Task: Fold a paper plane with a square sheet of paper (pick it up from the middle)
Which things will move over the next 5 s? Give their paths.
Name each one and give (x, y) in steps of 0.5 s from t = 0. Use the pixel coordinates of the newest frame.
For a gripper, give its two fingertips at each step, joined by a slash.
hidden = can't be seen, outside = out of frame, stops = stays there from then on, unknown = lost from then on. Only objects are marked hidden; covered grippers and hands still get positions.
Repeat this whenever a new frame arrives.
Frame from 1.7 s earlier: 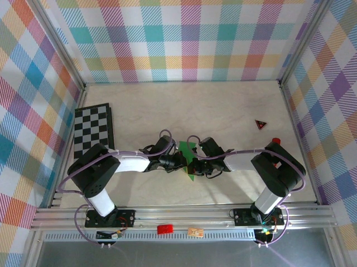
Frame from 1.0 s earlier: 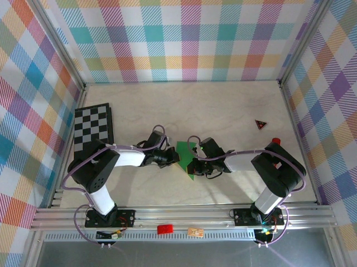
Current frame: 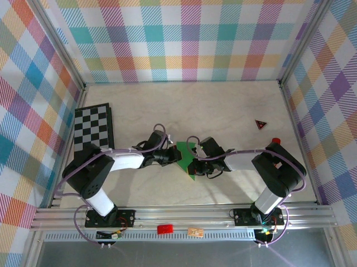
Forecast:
robot's left gripper: (181, 157)/(181, 157) (180, 161)/(181, 161) (180, 161)/(180, 161) (180, 161)/(180, 161) (180, 161)/(180, 161) (180, 160)/(180, 160) (179, 161)/(179, 161) (168, 152)/(174, 148) (174, 156)/(179, 153) (179, 153)/(182, 150) (182, 149)/(182, 149)
robot's right gripper: (189, 173)/(189, 173) (186, 171)/(187, 171) (191, 176)/(192, 176) (192, 176)/(193, 176) (184, 171)/(185, 171) (194, 181)/(196, 180) (197, 170)/(204, 169) (192, 163)/(199, 163) (191, 163)/(199, 162) (193, 163)/(201, 163) (195, 162)/(202, 160)

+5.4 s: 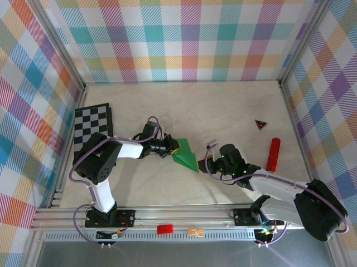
robot's right gripper: (199, 162)/(205, 158) (192, 168)/(197, 163) (188, 166)/(193, 161) (190, 166)/(193, 161) stops

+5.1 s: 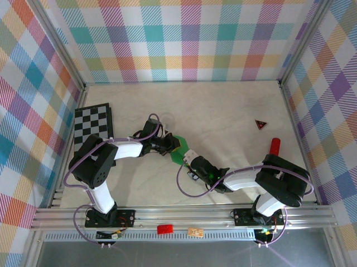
robot's left gripper: (181, 146)/(181, 146) (176, 146)/(180, 143) (168, 142)/(175, 139) (169, 142)/(173, 140) (170, 144)/(172, 143) (175, 147)/(176, 147) (180, 150)/(180, 150) stops

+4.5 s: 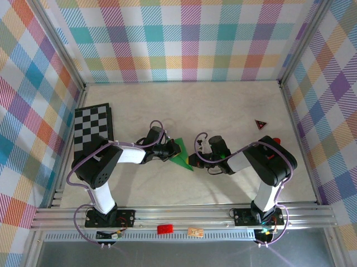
robot's right gripper: (187, 162)/(187, 162) (187, 162)/(187, 162) (187, 162)/(187, 162) (186, 162)/(187, 162) (188, 166)/(190, 166) (189, 167)/(190, 168) (190, 169)/(191, 169) (192, 171)/(192, 171) (193, 171)/(193, 171) (190, 166)/(195, 167) (183, 161)/(184, 161)

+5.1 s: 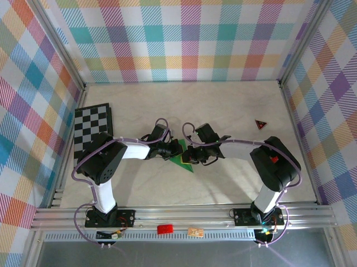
robot's right gripper: (182, 162)/(182, 162) (185, 167)/(185, 167) (186, 167)/(186, 167) (187, 169)/(187, 169) (189, 172)/(190, 172) (193, 173)/(193, 173) (183, 163)/(183, 163) (185, 166)/(185, 166) (191, 173)/(191, 173) (194, 176)/(195, 176) (186, 163)/(186, 163)

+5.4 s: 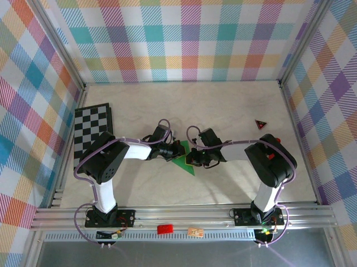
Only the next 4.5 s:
robot's left gripper: (185, 153)/(185, 153) (185, 153)/(185, 153) (185, 153)/(185, 153) (186, 153)/(186, 153) (185, 155)/(185, 155) (179, 147)/(179, 147) (174, 141)/(174, 141) (176, 139)/(177, 138) (184, 151)/(184, 151) (184, 151)/(185, 151)

